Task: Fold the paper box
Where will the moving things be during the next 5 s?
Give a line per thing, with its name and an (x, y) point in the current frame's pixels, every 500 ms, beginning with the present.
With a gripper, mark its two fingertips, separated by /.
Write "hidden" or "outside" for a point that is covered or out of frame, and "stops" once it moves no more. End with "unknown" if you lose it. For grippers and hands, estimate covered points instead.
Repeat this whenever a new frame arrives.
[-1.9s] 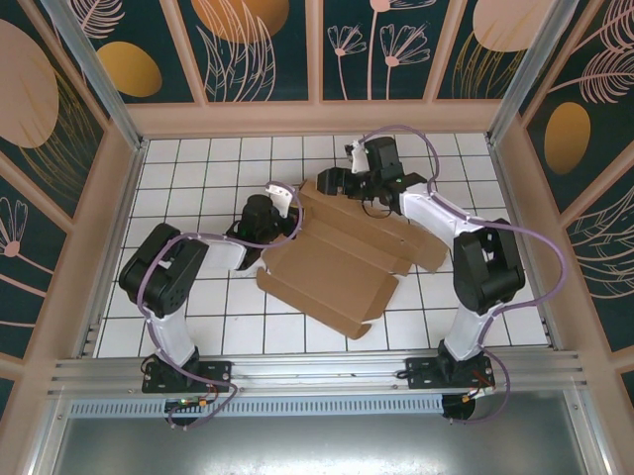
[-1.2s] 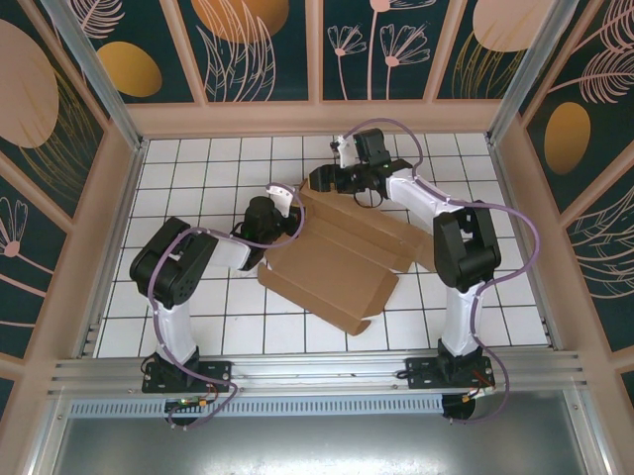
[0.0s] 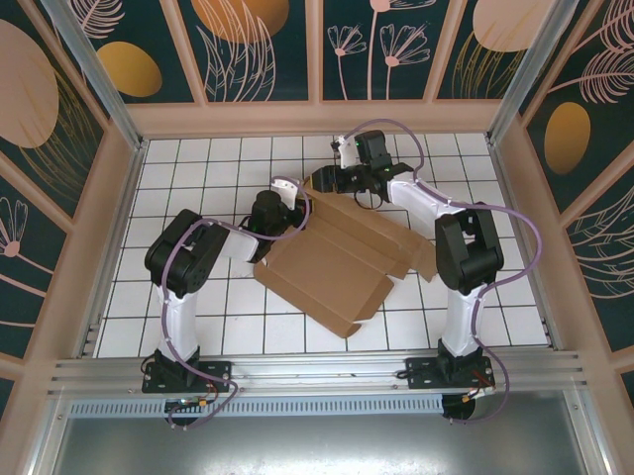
brown cardboard box: (343, 255) (343, 255) (343, 256) (342, 257) (342, 257) (337, 256) (340, 245) (342, 230) (339, 205) stops
robot's left gripper: (310, 200)/(310, 200) (305, 199)/(313, 202) (312, 201)/(312, 201) (309, 200)/(314, 201) (306, 196)/(314, 198) (315, 195)/(316, 195) (313, 196)/(314, 196) (296, 189)/(297, 188) (292, 177)/(293, 176) (293, 171)/(294, 171) (293, 168)/(293, 168)
robot's right gripper: (313, 184)/(326, 183) (313, 185)/(327, 184) (313, 185)/(326, 184) (313, 185)/(327, 184) (313, 187)/(326, 186) (313, 186)/(326, 185) (319, 186)/(340, 185) (388, 141)/(413, 145) (434, 169)/(449, 182) (391, 173)/(400, 178) (377, 175)/(381, 178)

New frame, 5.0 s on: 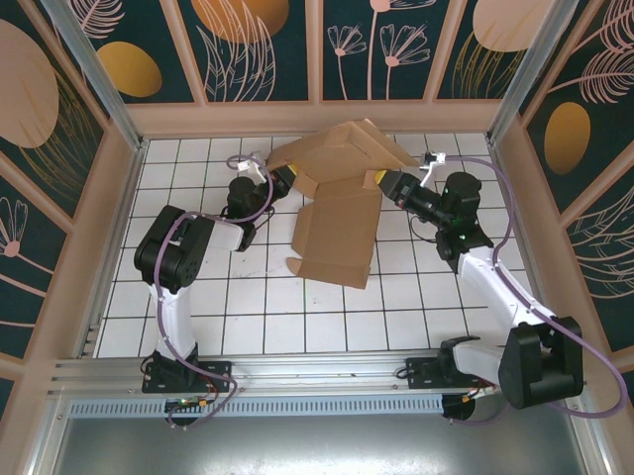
brown cardboard box: (340, 202) (338, 204) (330, 197) (326, 198) (325, 198) (324, 199) (323, 200) (329, 207) stops
robot's left gripper: (293, 168)/(294, 168) (289, 171)/(290, 171) (274, 175)/(275, 175) (267, 180)/(268, 180) (267, 180)/(268, 180) (267, 181)/(268, 180) (267, 181)/(268, 181) (278, 183)/(279, 182) stops
robot's right gripper: (377, 175)/(381, 178) (378, 177)/(387, 183) (391, 164)/(411, 173) (330, 134)/(355, 138) (334, 143)/(348, 147) (326, 144)/(333, 146) (324, 143)/(349, 147) (414, 135)/(439, 136) (382, 168)/(392, 165) (354, 176)/(365, 172) (364, 181)/(393, 173)

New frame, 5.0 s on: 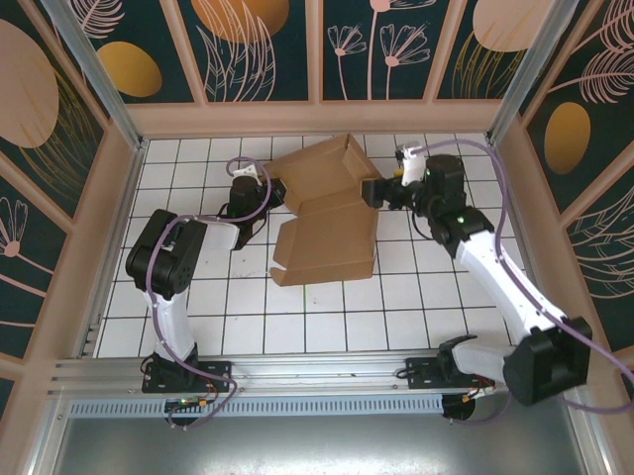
brown cardboard box: (326, 211) (335, 203) (342, 194) (336, 195) (332, 196) stops
robot's left gripper: (280, 184)/(281, 184) (283, 177)/(284, 176) (286, 169)/(287, 168) stops
robot's right gripper: (364, 182)/(393, 174) (367, 223)/(397, 216) (396, 211)/(423, 212) (406, 175)/(437, 163) (370, 139)/(387, 132) (350, 147)/(367, 137) (342, 152)/(365, 136) (343, 154)/(370, 134) (347, 150)/(374, 132) (343, 149)/(367, 134) (353, 142)/(366, 134)

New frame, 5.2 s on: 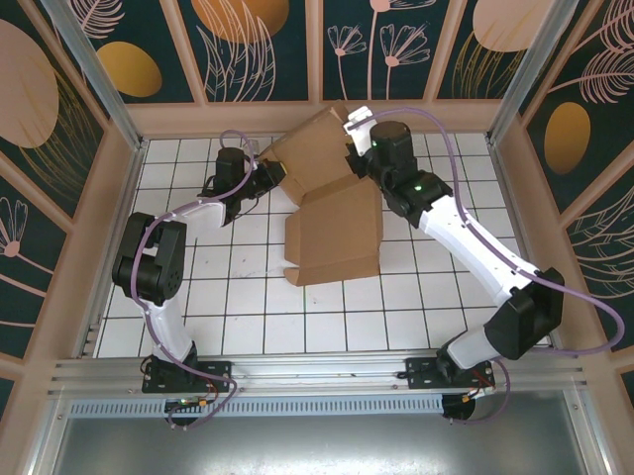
brown cardboard box: (327, 196) (316, 207) (310, 217) (310, 218) (314, 206) (314, 206) (314, 208) (313, 211) (309, 208) (292, 226) (277, 254)
robot's left gripper: (284, 170)/(285, 170) (271, 177)/(271, 176) (252, 191)/(253, 191) (249, 187)/(250, 187) (250, 180)/(251, 179) (250, 180)/(250, 180) (249, 182)/(250, 182) (249, 184)/(249, 183) (254, 165)/(255, 165) (256, 172)/(257, 172) (250, 203)/(251, 204)
robot's right gripper: (354, 140)/(362, 136) (354, 146)/(357, 145) (350, 166)/(352, 165) (341, 164)/(352, 160) (329, 159)/(361, 148) (341, 146)/(370, 138) (345, 138)/(346, 138) (332, 144)/(350, 136) (364, 142)/(400, 136) (354, 168)/(382, 160) (321, 186)/(340, 168)

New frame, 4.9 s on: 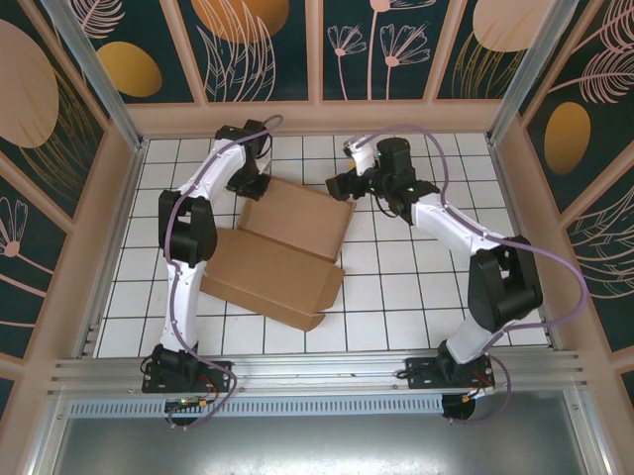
brown cardboard box: (277, 252) (276, 256) (276, 245) (281, 220) (294, 203) (299, 205) (301, 197) (305, 183) (316, 172) (328, 180) (323, 184)
robot's left gripper: (251, 199)/(252, 199) (249, 205)/(250, 206) (243, 200)/(261, 205) (232, 138)/(267, 139) (208, 168)/(243, 160) (217, 203)/(250, 191) (208, 197)/(242, 185) (210, 188)/(246, 179) (227, 195)/(261, 189) (244, 189)/(277, 184) (252, 151)/(277, 153)
robot's right gripper: (328, 180)/(349, 166) (306, 201)/(317, 183) (311, 193)/(311, 193) (339, 192)/(339, 192) (356, 221)/(367, 225) (364, 193)/(389, 187) (352, 180)/(364, 166) (358, 181)/(359, 180) (378, 205)/(380, 204) (381, 221)/(384, 222) (383, 223)/(385, 223)

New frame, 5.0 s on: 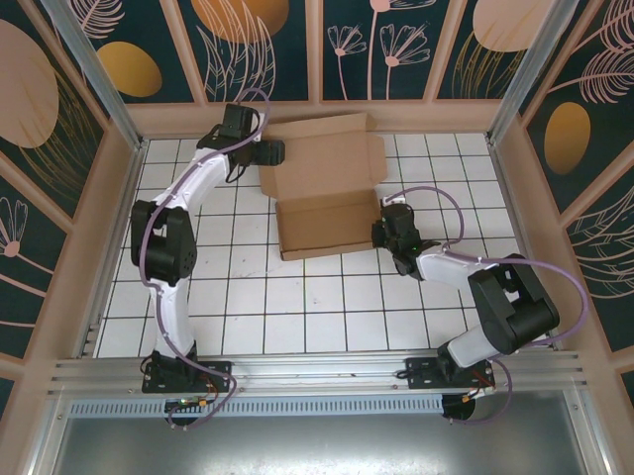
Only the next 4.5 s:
brown cardboard box: (323, 184) (323, 186) (323, 188) (323, 196) (323, 200) (322, 203) (322, 207) stops
robot's left gripper: (252, 151)/(277, 152) (249, 154)/(261, 156) (261, 160)/(261, 160) (260, 166)/(260, 166) (258, 169)/(258, 169) (258, 173)/(258, 173) (259, 173)/(262, 175) (249, 165)/(259, 171) (257, 168)/(268, 177) (266, 175)/(266, 175)
robot's right gripper: (383, 223)/(385, 223) (382, 220)/(385, 220) (381, 220)/(385, 219) (374, 198)/(398, 195) (375, 169)/(398, 161) (374, 169)/(385, 161) (382, 174)/(382, 174) stops

